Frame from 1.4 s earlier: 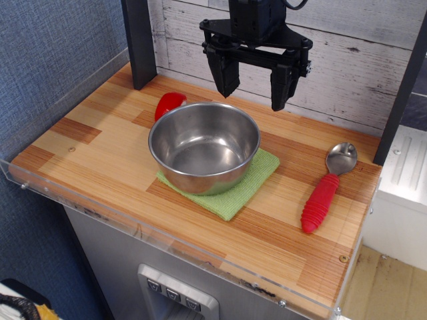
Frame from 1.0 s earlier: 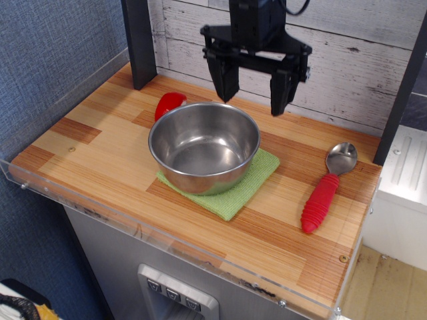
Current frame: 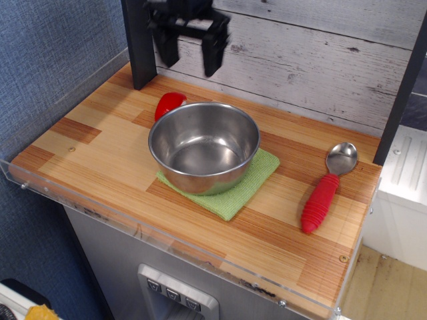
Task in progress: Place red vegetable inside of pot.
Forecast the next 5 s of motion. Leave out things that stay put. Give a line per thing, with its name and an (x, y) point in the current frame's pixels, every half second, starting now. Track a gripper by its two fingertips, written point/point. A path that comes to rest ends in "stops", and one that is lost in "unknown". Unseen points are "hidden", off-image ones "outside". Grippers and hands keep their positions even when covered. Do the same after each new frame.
red toy vegetable: (171, 110) (171, 110) (171, 110) (171, 110) (169, 110) (158, 104) (137, 59) (175, 55) (186, 104) (187, 148) (198, 159)
black robot gripper: (169, 66)/(209, 76) (136, 96)/(174, 102) (137, 110)/(176, 115) (144, 119)/(185, 123) (148, 128)/(182, 131) (141, 127)/(171, 126) (125, 87)/(157, 83) (159, 86)/(194, 83) (169, 132)/(204, 133) (171, 174)/(204, 173) (175, 183)/(214, 185)

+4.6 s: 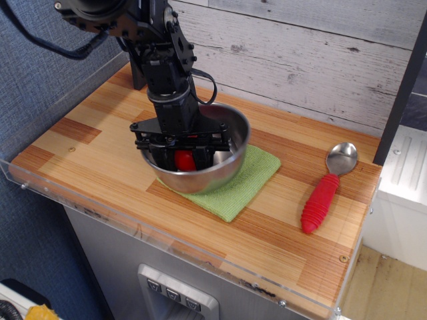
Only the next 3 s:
red toy vegetable: (187, 154) (200, 158) (204, 156) stops
black robot gripper: (171, 180)/(204, 179) (177, 175)/(219, 179) (185, 142)/(235, 151) (187, 120)/(238, 129) (189, 97)/(241, 107) stops

